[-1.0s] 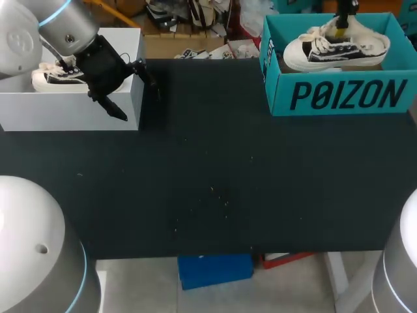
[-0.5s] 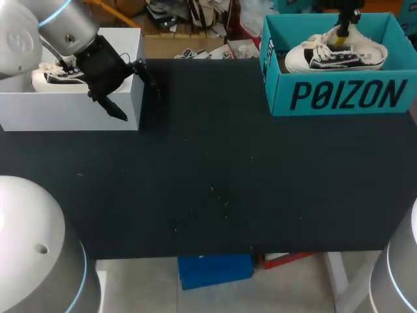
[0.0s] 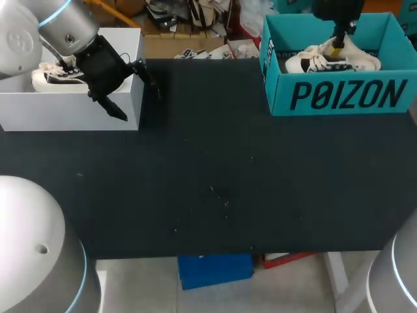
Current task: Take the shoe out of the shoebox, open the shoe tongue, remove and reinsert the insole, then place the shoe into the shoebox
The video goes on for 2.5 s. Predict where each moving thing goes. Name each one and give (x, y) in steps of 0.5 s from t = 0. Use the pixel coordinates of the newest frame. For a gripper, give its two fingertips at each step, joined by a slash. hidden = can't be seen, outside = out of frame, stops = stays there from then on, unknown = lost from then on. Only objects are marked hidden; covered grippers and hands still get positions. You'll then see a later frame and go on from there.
white and black sneaker: (333, 63) (330, 74) (329, 82) stops
robot's right gripper: (332, 56)/(332, 56) (329, 67)/(329, 67) (327, 74)/(325, 72) (333, 74)/(328, 63) (328, 46)/(326, 34) (315, 44)/(319, 33)

